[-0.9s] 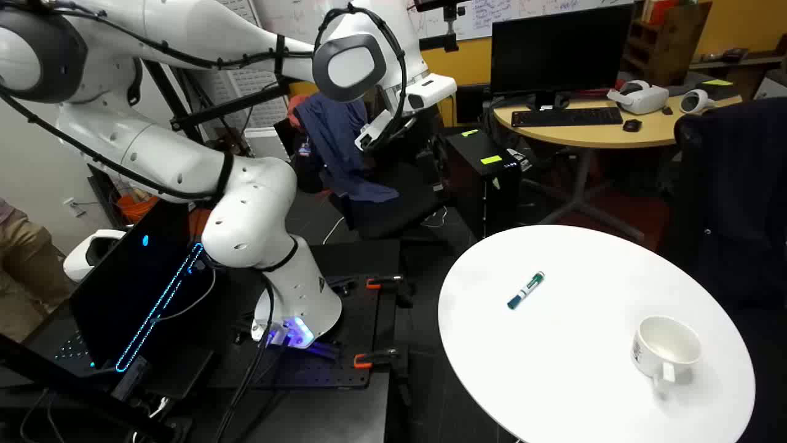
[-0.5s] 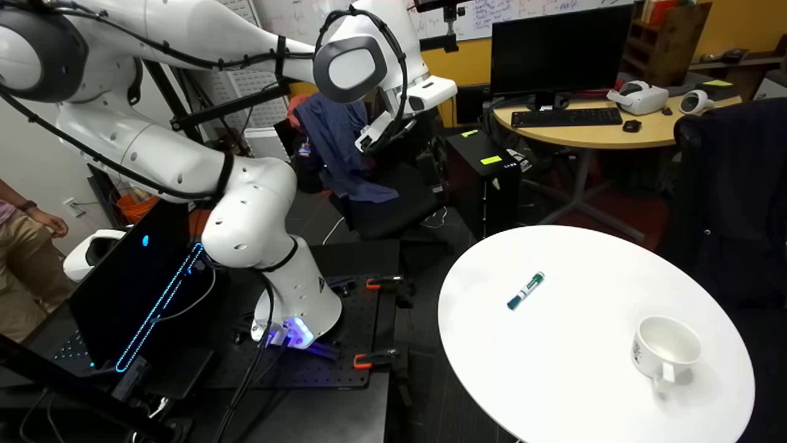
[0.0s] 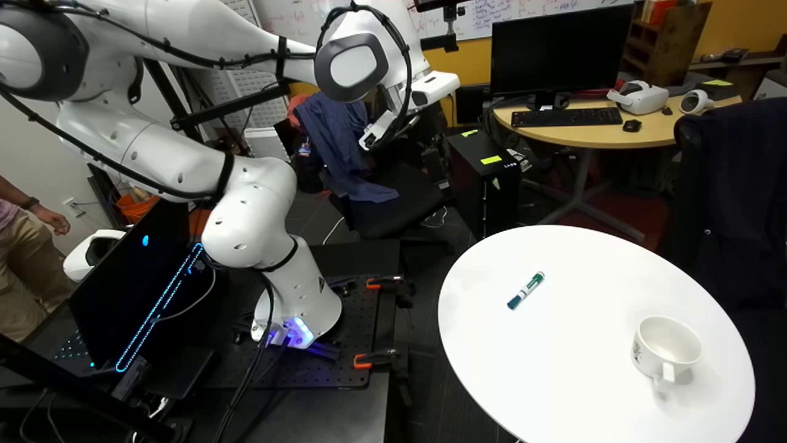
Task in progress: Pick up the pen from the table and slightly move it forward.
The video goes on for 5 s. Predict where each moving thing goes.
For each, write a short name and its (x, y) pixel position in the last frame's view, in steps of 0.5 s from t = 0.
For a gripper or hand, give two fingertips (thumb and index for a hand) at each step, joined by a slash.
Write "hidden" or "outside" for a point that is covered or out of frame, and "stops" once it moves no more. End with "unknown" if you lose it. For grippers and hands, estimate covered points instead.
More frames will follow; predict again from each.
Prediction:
gripper: (452, 195)/(453, 177) (482, 200)/(473, 183) (501, 237)/(481, 217) (520, 253)/(493, 234) (549, 275)/(518, 256) (550, 290)/(520, 270) (538, 277)/(510, 257) (538, 279)/(510, 259) (539, 280)/(510, 260) (541, 287)/(510, 268) (544, 291)/(512, 274)

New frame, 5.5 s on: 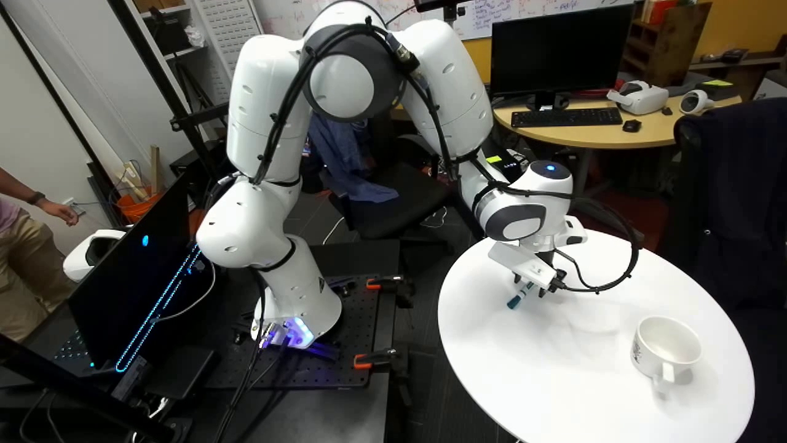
green and white marker pen: (526, 290) (528, 292) (540, 288) (562, 277) (581, 275) (599, 274) (602, 280) stops
human hand on the left: outside outside outside (8, 202)/(15, 215) (20, 210)/(28, 222) (30, 216)/(40, 227) (20, 207)/(30, 219) (4, 193)/(11, 207) outside outside outside
gripper: (542, 294)/(518, 281) (539, 290)/(532, 286) (550, 286)/(543, 282) (576, 269)/(568, 264) (600, 258)/(593, 253) (612, 274)/(604, 269) (624, 283)/(604, 269) (634, 278)/(603, 255) (633, 260)/(602, 238) (629, 256)/(598, 234) (621, 253)/(590, 231)

